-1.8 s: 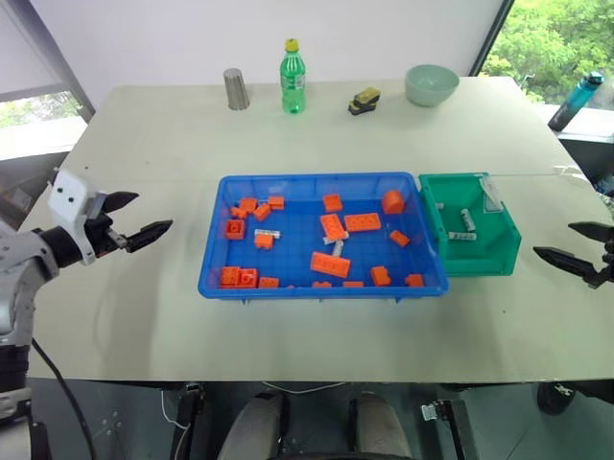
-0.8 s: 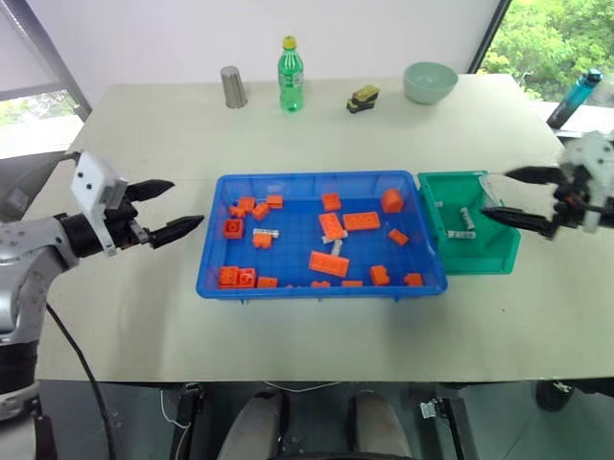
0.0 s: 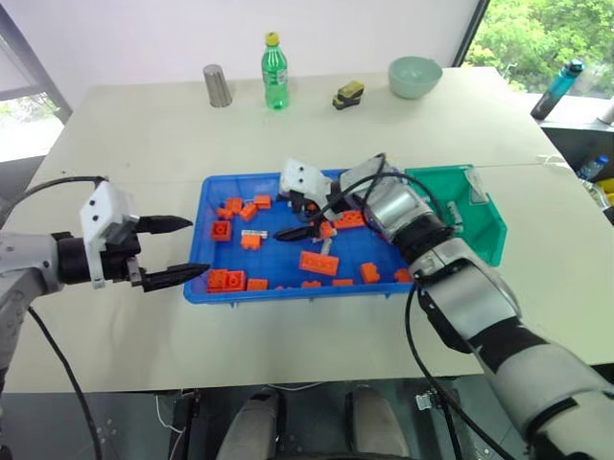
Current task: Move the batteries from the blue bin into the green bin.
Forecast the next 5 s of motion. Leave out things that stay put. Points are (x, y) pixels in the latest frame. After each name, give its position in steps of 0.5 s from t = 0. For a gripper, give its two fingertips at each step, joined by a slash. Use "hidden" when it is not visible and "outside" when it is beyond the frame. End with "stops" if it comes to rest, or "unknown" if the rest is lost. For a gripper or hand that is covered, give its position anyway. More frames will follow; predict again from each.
silver battery: (254, 234) (249, 234) (247, 231) (246, 234) (243, 236) (274, 209) (411, 193) (442, 206) hidden (437, 208) (437, 208)
long orange brick: (319, 263) (314, 263) (313, 264) (311, 264) (309, 264) (312, 264) (321, 262) (323, 262) (325, 262) (322, 267) (302, 270)
left gripper: (194, 223)/(211, 266) (188, 213)/(209, 257) (185, 202)/(208, 246) (188, 205)/(211, 247) (186, 213)/(208, 256) (201, 218)/(219, 262) (242, 209)/(255, 254) (252, 205)/(263, 251) (255, 208)/(265, 254) (251, 210)/(262, 256) (248, 210)/(260, 256)
right gripper: (276, 198)/(272, 236) (265, 216)/(260, 236) (264, 226)/(262, 232) (263, 217)/(260, 237) (252, 226)/(249, 239) (283, 205)/(280, 214) (422, 195)/(414, 203) (467, 184)/(446, 201) (368, 214)/(356, 239) (339, 244)/(331, 260) (328, 252)/(321, 264)

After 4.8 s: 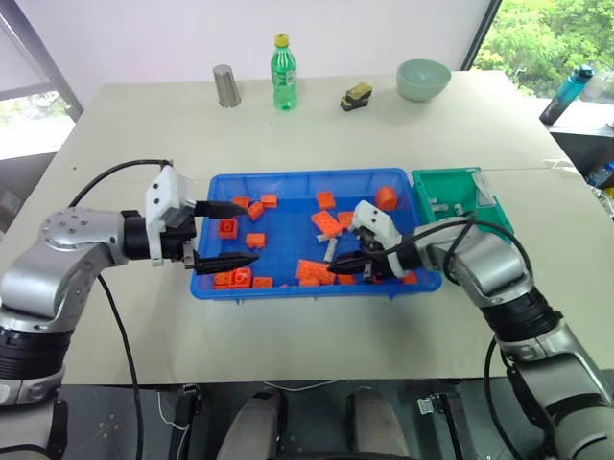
silver battery: (330, 249) (327, 250) (324, 250) (324, 250) (323, 250) (323, 250) (363, 226) (432, 202) (451, 225) hidden hidden
long orange brick: (316, 272) (283, 266) (249, 261) (249, 261) (248, 261) (246, 262) (250, 260) stops
long orange brick: (326, 224) (323, 224) (320, 223) (320, 223) (317, 222) (310, 219) (315, 219) stops
left gripper: (248, 211)/(260, 257) (247, 208)/(260, 254) (245, 205)/(259, 251) (246, 201)/(260, 247) (242, 200)/(257, 246) (238, 198)/(255, 244) (241, 198)/(257, 243) (251, 201)/(264, 245) (258, 199)/(271, 243) (252, 202)/(266, 247) (249, 203)/(264, 249)
right gripper: (334, 259)/(326, 268) (318, 241)/(313, 258) (302, 223)/(300, 247) (325, 236)/(338, 258) (317, 239)/(332, 260) (313, 243)/(324, 257) (361, 223)/(361, 232) (431, 177)/(416, 194) (429, 164)/(404, 196) (367, 203)/(357, 236) (332, 223)/(330, 251)

